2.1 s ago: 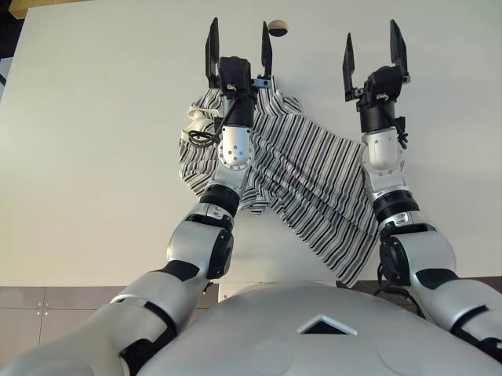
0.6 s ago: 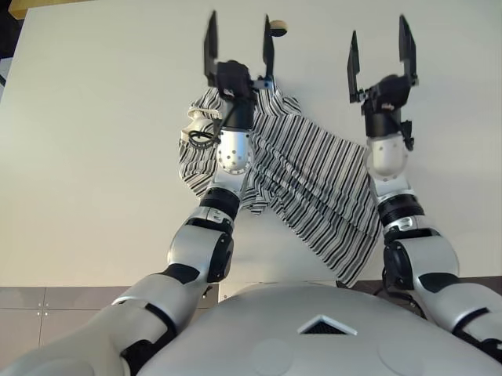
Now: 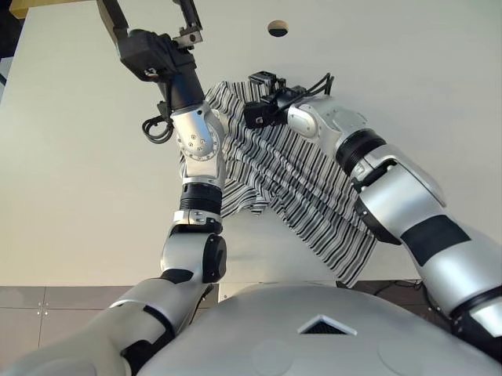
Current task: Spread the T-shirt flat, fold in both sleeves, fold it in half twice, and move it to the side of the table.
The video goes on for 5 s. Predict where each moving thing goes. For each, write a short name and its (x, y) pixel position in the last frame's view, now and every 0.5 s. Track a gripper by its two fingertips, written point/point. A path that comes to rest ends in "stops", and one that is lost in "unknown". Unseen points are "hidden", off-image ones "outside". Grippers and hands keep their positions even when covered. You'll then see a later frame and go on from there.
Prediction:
black and white striped T-shirt: (285, 167) (324, 158) (347, 153) (335, 154) (312, 154) (303, 156) (305, 167) stops
left gripper: (92, 0)/(169, 0) (117, 0)/(191, 0) (216, 50)/(251, 67) (285, 104)/(281, 136) (236, 96)/(230, 126) (171, 54)/(184, 83) (91, 0)/(141, 22) (177, 82)/(181, 113) (210, 85)/(204, 114) (209, 107)/(205, 121) (205, 107)/(202, 112)
right gripper: (252, 109)/(253, 81) (344, 94)/(358, 70) (402, 59)/(435, 33) (383, 61)/(421, 30) (343, 126)/(368, 93) (343, 174)/(357, 143) (351, 226)/(357, 201) (375, 119)/(428, 76) (402, 83)/(457, 49) (398, 86)/(451, 53) (397, 88)/(448, 55)

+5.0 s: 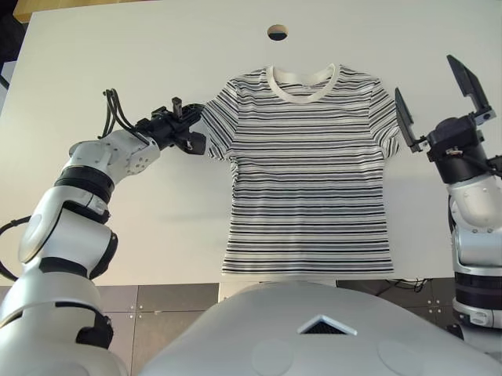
left gripper: (205, 107)/(202, 112) (243, 89)/(242, 97) (264, 56)/(271, 79) (223, 24)/(246, 52) (209, 14)/(238, 43) (213, 18)/(241, 46) (218, 28)/(245, 55) (224, 40)/(249, 66) (211, 84)/(231, 108) (195, 136)/(209, 159) (236, 228)/(231, 251)
right gripper: (397, 88)/(448, 55) (398, 92)/(446, 63) (432, 84)/(478, 60) (415, 104)/(434, 77) (407, 114)/(412, 93) (403, 118)/(403, 108) (379, 115)/(377, 107) (348, 112)/(346, 102) (364, 124)/(370, 108) (391, 142)/(409, 117) (388, 262)/(380, 240)

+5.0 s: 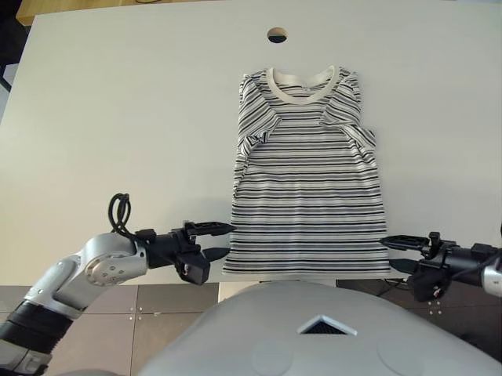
black and white striped T-shirt: (305, 173) (305, 173) (305, 170) (304, 129) (304, 111) (304, 111) (303, 112) (304, 112) (306, 114) (309, 115) (304, 153)
left gripper: (236, 228)/(231, 251) (247, 251)/(242, 262) (243, 244)/(241, 247) (232, 117)/(233, 122) (226, 59)/(234, 71) (196, 45)/(219, 67) (149, 27)/(192, 50) (139, 32)/(195, 56) (151, 38)/(207, 66) (162, 45)/(219, 76) (194, 63)/(239, 102)
right gripper: (388, 262)/(380, 240) (376, 255)/(370, 244) (372, 244)/(368, 240) (378, 138)/(378, 132) (372, 68)/(380, 56) (369, 59)/(394, 39) (369, 81)/(393, 61) (358, 144)/(364, 117) (355, 139)/(359, 112) (353, 133)/(355, 107) (329, 170)/(331, 141)

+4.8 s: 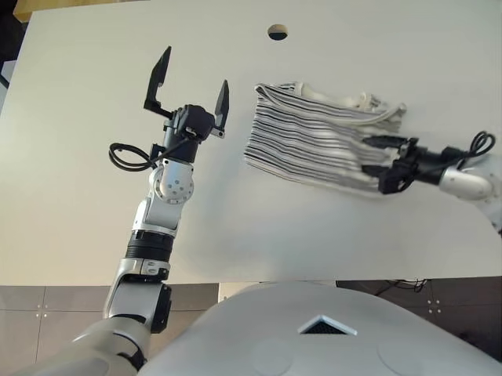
black and white striped T-shirt: (323, 139) (276, 175) (275, 173) (277, 172) (279, 171) (278, 170) (278, 168) (276, 164) (254, 151) (254, 151) (285, 146)
left gripper: (170, 46)/(226, 80) (230, 89)/(258, 135) (258, 126)/(266, 164) (257, 124)/(265, 163) (256, 123)/(264, 161) (255, 122)/(264, 161) (254, 121)/(264, 161) (253, 121)/(262, 160) (161, 34)/(205, 78) (123, 14)/(185, 51) (133, 17)/(192, 55)
right gripper: (361, 168)/(362, 140) (280, 172)/(283, 141) (290, 166)/(290, 143) (304, 164)/(305, 140) (318, 162)/(319, 138) (315, 155)/(317, 129) (307, 140)/(310, 113) (333, 120)/(339, 92) (306, 157)/(304, 131) (284, 115)/(283, 88) (320, 136)/(322, 111)

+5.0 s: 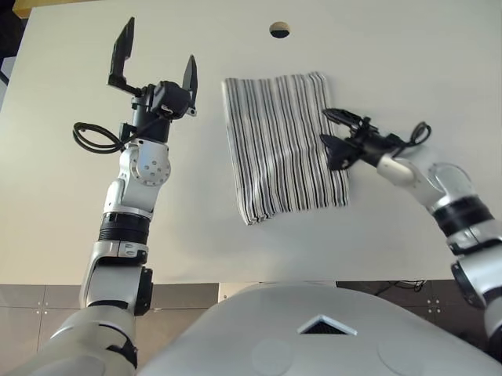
black and white striped T-shirt: (285, 146) (291, 152) (289, 153) (292, 151) (293, 151) (298, 166) (302, 139) (302, 126) (300, 120) (364, 89) (486, 123)
left gripper: (133, 17)/(192, 55) (196, 125)/(213, 164) (242, 182)/(238, 212) (259, 195)/(253, 212) (258, 195)/(255, 203) (256, 211)/(253, 215) (250, 142)/(249, 147) (241, 92)/(252, 113) (175, 61)/(212, 85) (193, 42)/(244, 49) (184, 33)/(241, 38)
right gripper: (320, 136)/(322, 111) (357, 129)/(377, 98) (342, 203)/(340, 178) (340, 194)/(329, 174) (338, 189)/(333, 181) (344, 204)/(341, 201) (354, 138)/(353, 132) (342, 96)/(356, 77) (296, 100)/(309, 72) (373, 88)/(397, 76) (485, 135)/(500, 120)

